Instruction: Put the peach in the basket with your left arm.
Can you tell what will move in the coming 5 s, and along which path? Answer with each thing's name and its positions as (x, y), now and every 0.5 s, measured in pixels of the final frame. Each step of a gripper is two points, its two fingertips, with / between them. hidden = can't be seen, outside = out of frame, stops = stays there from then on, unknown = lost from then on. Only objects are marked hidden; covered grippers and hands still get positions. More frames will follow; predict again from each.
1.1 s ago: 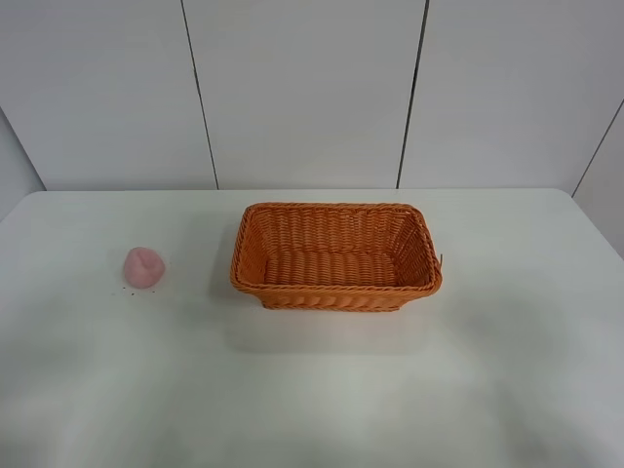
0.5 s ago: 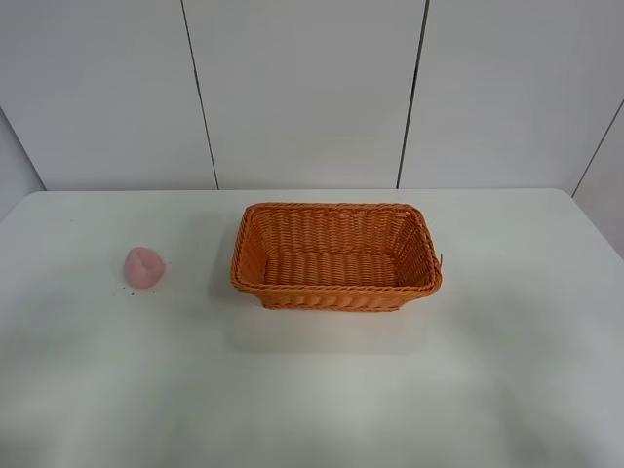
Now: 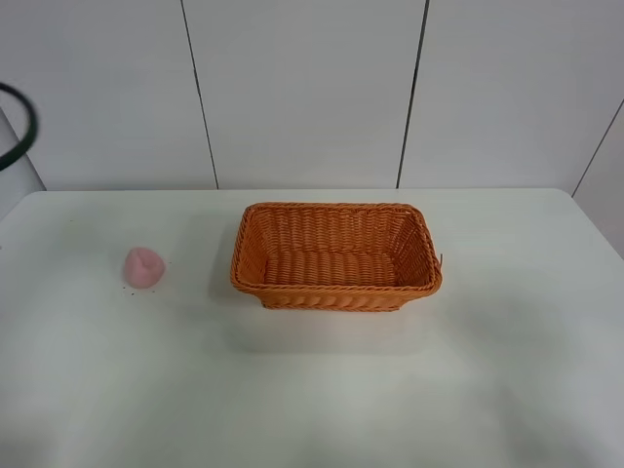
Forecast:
pink peach: (143, 267) (143, 267) (143, 267) (141, 269) (127, 244) (135, 185) (199, 170) (247, 206) (295, 242) (326, 265) (326, 265)
black gripper: outside (68, 235)/(119, 237) (114, 253)/(156, 255) (123, 266)/(163, 270) (118, 234)/(134, 242) (126, 174)/(140, 182) (187, 156)/(205, 166) (229, 186)/(257, 198) (271, 216)/(308, 231) (272, 219)/(315, 234) (197, 176)/(242, 184)

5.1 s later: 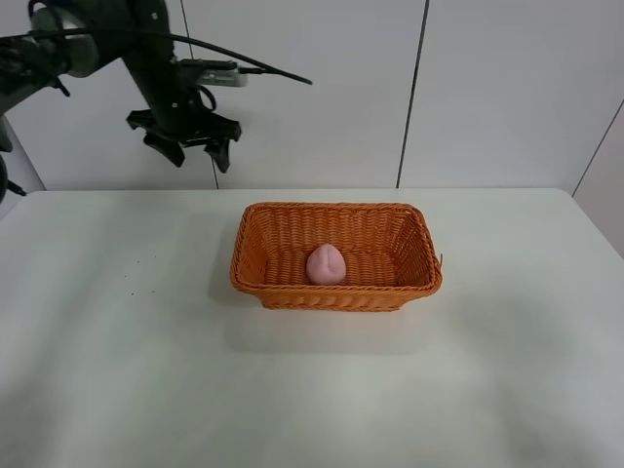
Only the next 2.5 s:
black gripper: (179, 166)/(224, 173) (106, 179)/(153, 180) (52, 214)/(98, 219) (0, 263)/(41, 273) outside outside

